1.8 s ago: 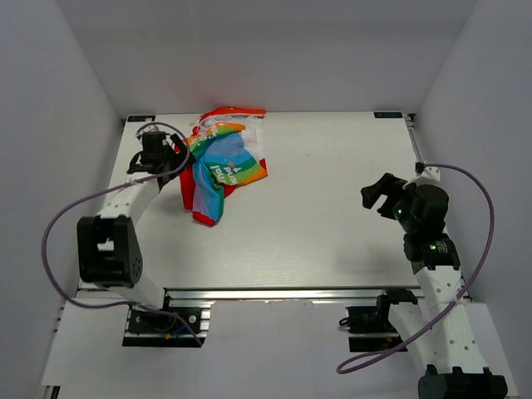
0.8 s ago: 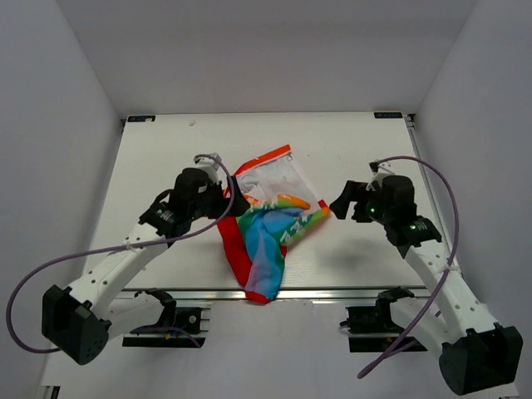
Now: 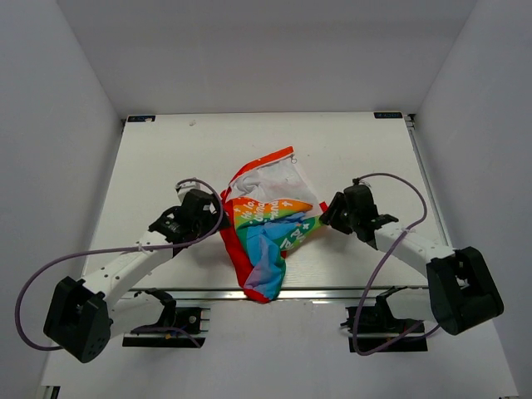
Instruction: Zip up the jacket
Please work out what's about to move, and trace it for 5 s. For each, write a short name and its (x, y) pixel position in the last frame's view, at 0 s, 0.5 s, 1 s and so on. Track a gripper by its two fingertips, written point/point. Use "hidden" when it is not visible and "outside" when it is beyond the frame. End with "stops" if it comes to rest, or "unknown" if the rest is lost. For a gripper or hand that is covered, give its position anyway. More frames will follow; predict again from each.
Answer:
rainbow, white and red hooded jacket: (269, 218) (288, 218) (301, 218) (310, 218) (287, 158) (257, 212) (253, 219) (253, 219) (273, 227) (296, 238) (296, 239)
robot's left gripper: (204, 229)/(227, 219) (202, 237)/(224, 224) (232, 226)/(253, 219) (269, 205)/(269, 205) (214, 131)/(214, 131) (179, 213)/(188, 207) (172, 209)/(196, 195) (169, 217)/(194, 202) (179, 247)/(203, 233) (208, 243)/(233, 235) (232, 249)/(253, 244)
robot's right gripper: (321, 218)/(330, 222) (359, 206)/(359, 206) (370, 225)/(370, 225) (371, 220)/(371, 220) (384, 153)/(384, 153) (369, 230)/(383, 238) (342, 208)/(365, 214) (271, 197)/(290, 186) (288, 211)/(288, 211) (324, 257)/(325, 258) (307, 210)/(331, 208)

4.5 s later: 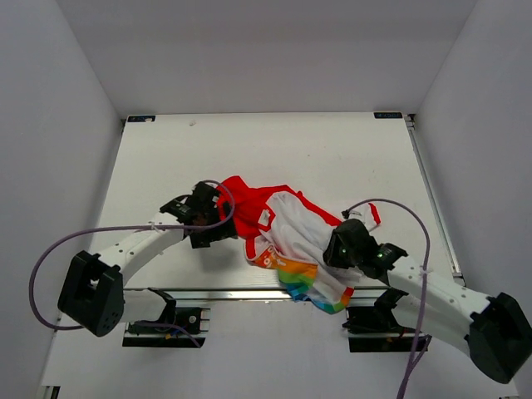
rainbow, white and red hooded jacket: (298, 239) (296, 239) (298, 239) (299, 237) (300, 235) (302, 234) (294, 194) (295, 179) (302, 202) (286, 189) (285, 188)
robot's left gripper: (211, 244)/(236, 237) (233, 249)/(254, 244) (246, 240)/(246, 240) (232, 238)/(232, 238) (239, 239)/(254, 236) (258, 229)/(258, 229) (244, 159)/(244, 159) (214, 133)/(214, 133) (248, 109)/(248, 109) (230, 160)/(252, 152) (171, 196)/(194, 180)
robot's right gripper: (323, 257)/(326, 258) (306, 208)/(331, 206) (287, 190)/(306, 175) (272, 204)/(281, 193) (285, 184)/(285, 184) (293, 188)/(293, 188) (332, 142)/(332, 142) (378, 127)/(378, 127) (339, 114)/(339, 114) (302, 161)/(324, 162) (368, 184)/(388, 196)

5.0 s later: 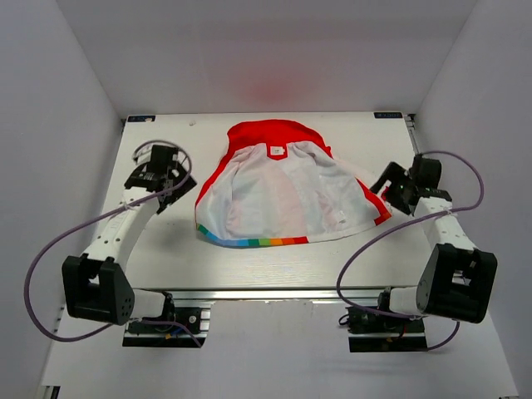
rainbow, white and red hooded jacket: (285, 188) (289, 187) (294, 186) (296, 186) (296, 187) (292, 189) stops
robot's left gripper: (168, 204)/(190, 187) (191, 231)/(210, 215) (200, 216)/(200, 216) (270, 210)/(277, 211) (265, 226)/(293, 236) (210, 223)/(236, 217) (217, 224)/(243, 219) (222, 223)/(247, 219) (220, 224)/(245, 219) (217, 222)/(242, 218) (216, 225)/(241, 220)
robot's right gripper: (370, 189)/(390, 202) (373, 206)/(389, 220) (376, 210)/(376, 210) (384, 206)/(384, 206) (377, 205)/(377, 205) (308, 230)/(308, 230) (278, 264)/(298, 252) (292, 238)/(315, 231) (276, 268)/(293, 256) (269, 268)/(288, 256) (288, 256)/(307, 252)

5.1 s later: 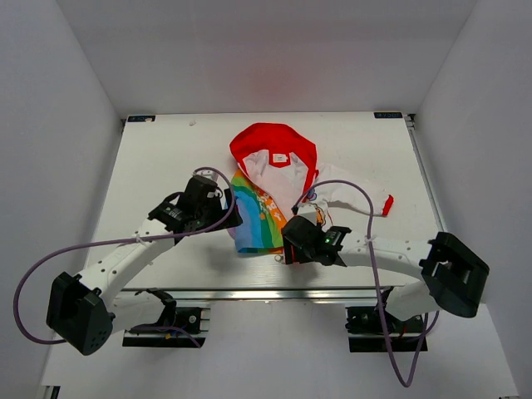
robot's left gripper: (215, 225)/(241, 220) (213, 227)/(239, 222) (215, 229)/(240, 225) (260, 231)/(286, 232) (269, 240)/(292, 240) (270, 239)/(287, 239) (275, 236)/(275, 236) (265, 238)/(265, 238) (251, 260)/(267, 263) (249, 266)/(266, 268) (264, 264)/(264, 264)
robot's right gripper: (287, 256)/(306, 252) (287, 252)/(299, 251) (301, 251)/(301, 251) (319, 232)/(319, 232) (328, 234)/(328, 234) (329, 239)/(329, 239) (330, 241)/(330, 241) stops

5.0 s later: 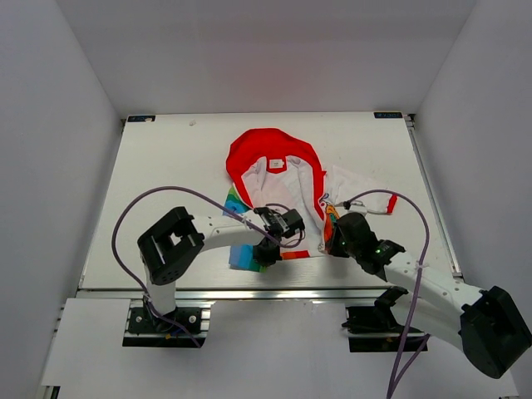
rainbow, white and red hooded jacket: (287, 198) (286, 195) (276, 207) (275, 208) (275, 208) (269, 222) stops
robot's left gripper: (264, 264)/(264, 264) (258, 251)/(258, 251) (269, 223)/(269, 223) (281, 221)/(281, 221) (266, 247)/(266, 247) (224, 297)/(224, 297) (229, 257)/(258, 259) (227, 238)/(241, 235) (233, 228)/(251, 225) (207, 197)/(228, 190) (230, 186)/(230, 186)
robot's right gripper: (327, 243)/(327, 243) (308, 239)/(308, 239) (290, 228)/(290, 228) (288, 209)/(288, 209) (295, 215)/(295, 215) (303, 232)/(303, 232) (306, 233)/(306, 233) (309, 234)/(309, 234) (313, 234)/(313, 234) stops

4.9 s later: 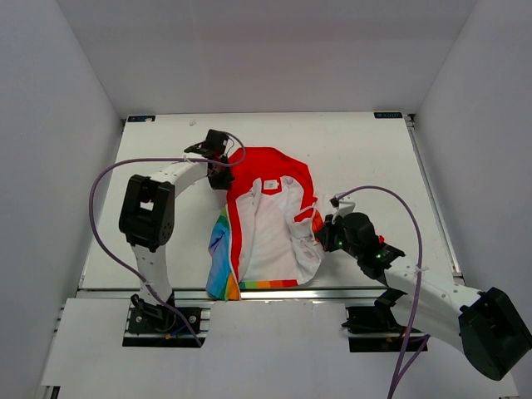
rainbow, white and red hooded jacket: (269, 222) (275, 225) (280, 227) (281, 226) (276, 217) (278, 195) (284, 189) (285, 189) stops
robot's left gripper: (229, 188)/(229, 188) (244, 171)/(244, 171) (304, 196)/(310, 196) (259, 220)/(286, 219) (252, 218)/(276, 216) (253, 191)/(276, 188) (229, 238)/(254, 236) (236, 248)/(256, 249) (236, 251)/(252, 253) (240, 254)/(259, 258) (262, 259)/(262, 259)
robot's right gripper: (316, 233)/(316, 233) (322, 233)/(322, 233) (335, 237)/(335, 237) (334, 245)/(334, 245) (324, 239)/(324, 239) (318, 194)/(318, 194) (309, 233)/(309, 233) (306, 234)/(306, 234) (308, 233)/(308, 233) (309, 232)/(309, 232) (312, 233)/(312, 233)

